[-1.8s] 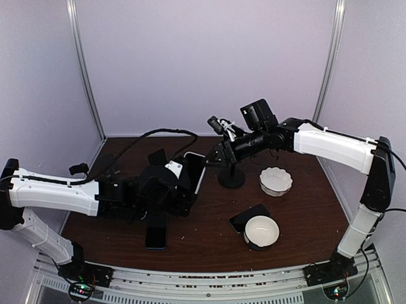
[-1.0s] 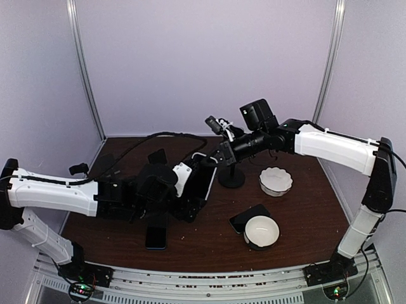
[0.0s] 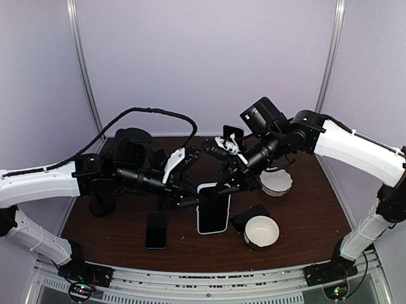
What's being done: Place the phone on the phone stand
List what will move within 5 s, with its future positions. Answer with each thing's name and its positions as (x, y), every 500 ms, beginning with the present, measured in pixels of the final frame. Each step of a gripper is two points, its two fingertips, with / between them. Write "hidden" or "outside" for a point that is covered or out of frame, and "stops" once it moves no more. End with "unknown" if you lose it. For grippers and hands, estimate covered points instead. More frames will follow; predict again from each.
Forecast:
white-cased phone: (213, 208) (208, 208) (167, 167) (157, 154) (160, 151) (159, 152) (159, 154) (158, 155) (157, 156) (156, 157) (157, 153)
robot's left gripper: (204, 194)/(205, 201) (200, 196)/(200, 199) (154, 153)/(155, 154) (150, 147)/(152, 148) (153, 147)/(155, 148) (151, 145)/(153, 145) (152, 148)/(154, 149) (151, 149)/(152, 150) (151, 150)/(152, 151) (150, 151)/(151, 152) (150, 147)/(151, 149)
robot's right gripper: (212, 194)/(211, 191) (217, 193)/(213, 175) (261, 184)/(260, 167) (268, 199)/(268, 181) (268, 198)/(267, 179) (266, 199)/(265, 181) (266, 200)/(264, 182) stops

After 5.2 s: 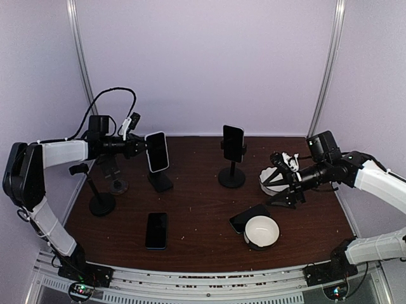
robot's left gripper: (150, 145)/(151, 146) (148, 143)/(150, 144) (148, 148)/(152, 151) (140, 142)/(151, 150) (105, 110)/(125, 117) (84, 130)/(103, 133) (92, 144)/(106, 147) (96, 152)/(107, 156) (101, 156)/(107, 159) (103, 159)/(106, 160) (108, 161)/(108, 161)
robot's right gripper: (266, 203)/(264, 185) (265, 206)/(263, 187) (264, 207)/(262, 189) (263, 211)/(260, 193) (263, 212)/(260, 193) (265, 211)/(262, 192) stops

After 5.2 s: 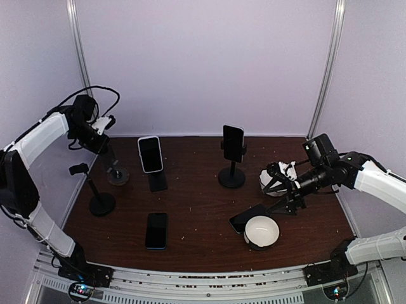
grey round-base phone stand: (112, 165) (128, 115) (182, 149) (195, 188) (195, 184) (196, 180) stops
robot's left gripper: (107, 151)/(107, 151) (114, 94)/(114, 94) (166, 133)/(166, 133) (191, 174)/(191, 174) (192, 165)/(192, 165) (194, 162)/(194, 164) (194, 152)/(194, 161) (180, 148)/(186, 169) (125, 215)/(146, 227) (131, 226)/(158, 229) (141, 235)/(168, 239)

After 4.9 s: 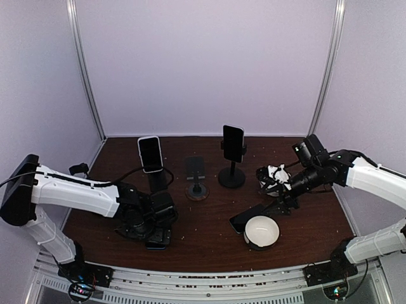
blue-edged phone: (157, 231) (157, 231) (158, 231) (157, 231) (155, 231) (163, 215) (172, 197) (182, 190) (189, 186) (189, 189) (197, 198)
robot's left gripper: (140, 235)/(167, 239) (143, 239)/(170, 243) (147, 242)/(170, 245) (147, 242)/(167, 244) (139, 236)/(157, 245) (151, 206)/(165, 223) (150, 190)/(161, 211) (161, 185)/(168, 210) (165, 179)/(171, 205) (168, 178)/(175, 211) (169, 167)/(177, 194)
robot's right gripper: (262, 213)/(260, 193) (262, 213)/(261, 193) (262, 213)/(260, 193) (261, 214)/(260, 194) (261, 214)/(260, 194) (256, 201)/(256, 182) (241, 188)/(242, 173) (207, 176)/(212, 167) (204, 186)/(205, 183) (204, 190)/(204, 190) (216, 197)/(216, 196)

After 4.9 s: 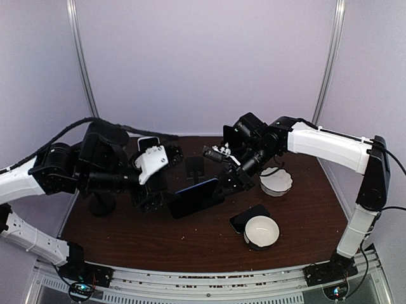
blue-edged phone: (196, 198) (207, 199) (207, 204) (195, 187) (193, 174) (198, 164) (196, 166) (196, 169) stops
robot's left gripper: (169, 168)/(179, 197) (190, 202)/(191, 213) (192, 205)/(193, 207) (176, 183)/(176, 185) (182, 171)/(182, 173) (187, 162)/(187, 164) (187, 164)/(187, 166) (186, 167)/(186, 168) (185, 168)/(186, 170) (184, 159)/(186, 169) (183, 150)/(188, 167)
robot's right gripper: (214, 197)/(214, 196) (226, 197)/(225, 196) (230, 201)/(225, 192) (275, 212)/(267, 190) (278, 220)/(272, 197) (277, 221)/(271, 198) (276, 221)/(270, 198) stops

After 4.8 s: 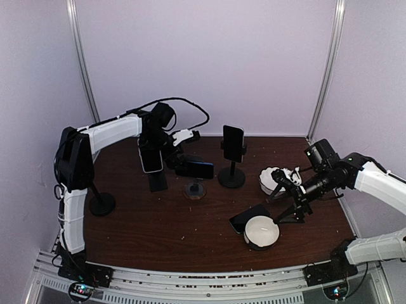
black pole phone stand: (95, 190) (95, 190) (95, 190) (95, 190) (95, 190) (95, 190) (98, 189) (137, 183) (176, 190) (186, 192) (188, 193)
robot's left gripper: (183, 154)/(188, 170) (182, 131)/(189, 150) (123, 108)/(145, 125) (70, 154)/(97, 156) (69, 175)/(84, 174) (82, 168)/(90, 167) (91, 166)/(92, 165) (129, 157)/(130, 156) (175, 166)/(177, 166) (187, 169)/(188, 169) (192, 169)/(194, 169)

